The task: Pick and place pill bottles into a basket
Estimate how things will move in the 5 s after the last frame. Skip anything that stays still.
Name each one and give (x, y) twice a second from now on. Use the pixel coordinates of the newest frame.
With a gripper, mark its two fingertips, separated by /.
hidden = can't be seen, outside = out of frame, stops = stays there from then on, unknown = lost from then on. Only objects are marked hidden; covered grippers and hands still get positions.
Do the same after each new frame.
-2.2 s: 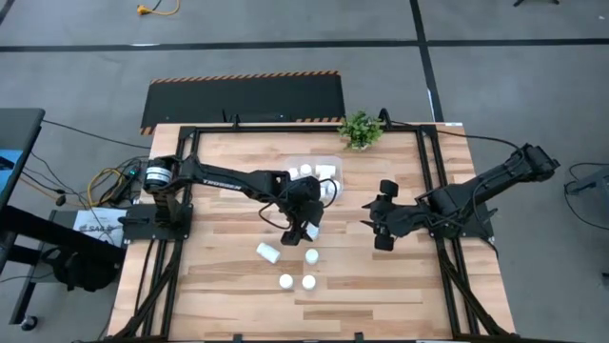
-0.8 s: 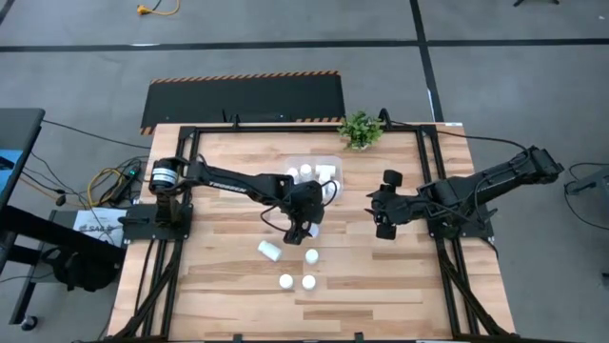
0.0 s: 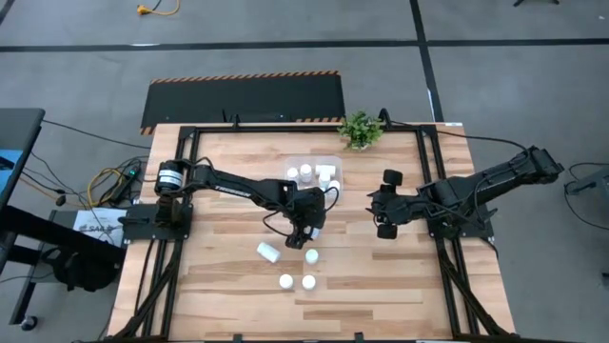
white pill bottle: (312, 231) (312, 231) (311, 227) (310, 210) (307, 184) (307, 171) (312, 174) (313, 178) stops
robot's left gripper: (318, 224)/(312, 240) (316, 225)/(313, 236) (314, 227)/(311, 236) (314, 212)/(311, 222) (308, 173)/(309, 183) (311, 169)/(311, 179) (315, 169)/(315, 179) (314, 174)/(314, 183) (315, 175)/(315, 185) (315, 176)/(315, 187) (315, 170)/(313, 183)
robot's right gripper: (366, 208)/(367, 196) (367, 207)/(368, 197) (366, 207)/(367, 197) (364, 202)/(366, 193) (364, 195)/(366, 187) stops

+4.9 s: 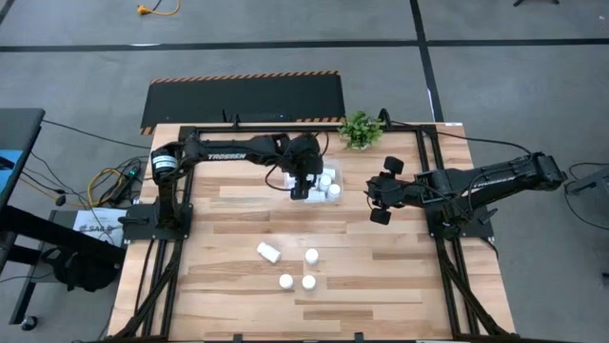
robot's left gripper: (315, 174)/(314, 186) (293, 178)/(288, 193) (244, 197)/(239, 215) (246, 225)/(242, 241) (260, 239)/(257, 254) stops
robot's right gripper: (364, 191)/(366, 183) (360, 195)/(361, 187) (350, 206)/(352, 197) (337, 227)/(339, 219) (327, 247)/(328, 239) (318, 258)/(319, 244) (317, 261)/(317, 244) (316, 260)/(315, 244) (314, 260)/(313, 243) stops

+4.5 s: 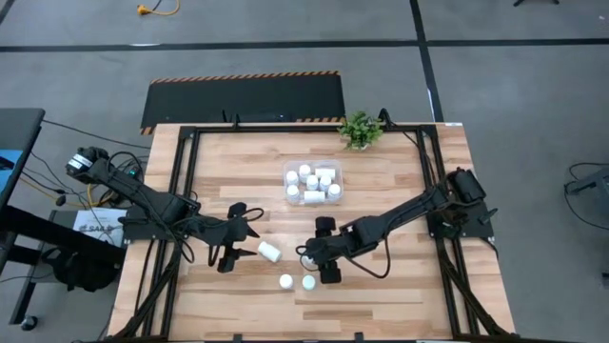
white pill bottle: (309, 257) (310, 257) (310, 255) (308, 250) (304, 235) (302, 204) (303, 183) hidden hidden hidden (304, 186)
robot's right gripper: (313, 262)/(311, 246) (311, 262)/(310, 246) (311, 262)/(310, 248) (309, 255)/(309, 244) (305, 243)/(304, 233) (302, 209)/(302, 198) (300, 187)/(300, 177) stops

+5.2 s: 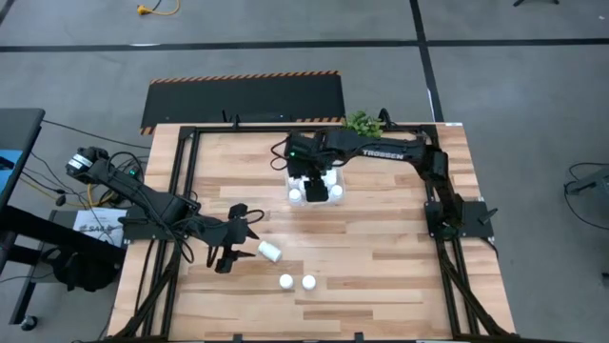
robot's left gripper: (260, 239)/(256, 255) (260, 240)/(256, 255) (258, 243)/(253, 258) (258, 249)/(250, 263) (259, 254)/(249, 268) (262, 268)/(251, 282) (262, 262)/(253, 276) stops
robot's right gripper: (306, 187)/(304, 175) (325, 217)/(323, 204) (320, 264)/(317, 250) (307, 283)/(306, 266) (317, 279)/(313, 263) (327, 282)/(323, 267) (325, 286)/(325, 272) (319, 287)/(319, 272) (314, 290)/(312, 271) (310, 286)/(309, 268) (311, 293)/(309, 275)

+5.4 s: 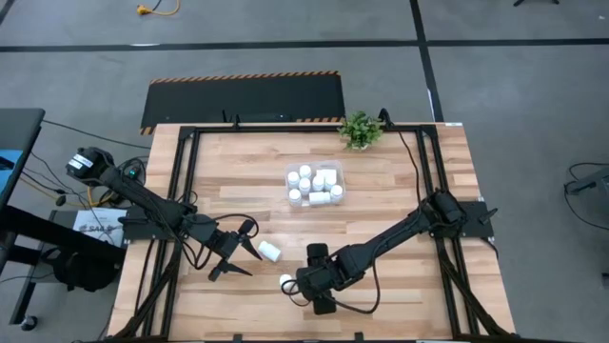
robot's right gripper: (310, 290)/(308, 273) (310, 286)/(309, 276) (308, 247)/(306, 237) (307, 182)/(307, 173) (314, 164)/(315, 155) (313, 170)/(315, 161) (314, 172)/(316, 163) (310, 174)/(312, 164) (311, 176)/(313, 164) (320, 175)/(321, 163) (334, 177)/(335, 167)

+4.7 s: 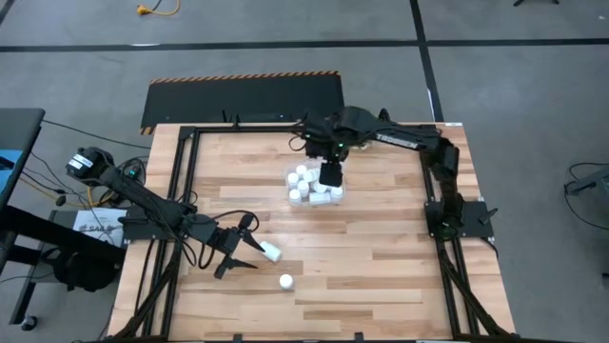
robot's left gripper: (265, 253)/(259, 268) (265, 258)/(257, 273) (264, 260)/(256, 275) (276, 275)/(267, 290) (284, 278)/(279, 293) (285, 271)/(279, 289) (286, 268)/(280, 286) (284, 269)/(277, 286) (285, 270)/(277, 287) (290, 274)/(281, 291) (293, 276)/(284, 293)
robot's right gripper: (327, 172)/(328, 161) (340, 193)/(340, 183) (347, 225)/(349, 214) (340, 272)/(338, 261) (355, 270)/(352, 261) (355, 272)/(351, 261) (352, 269)/(349, 259) stops

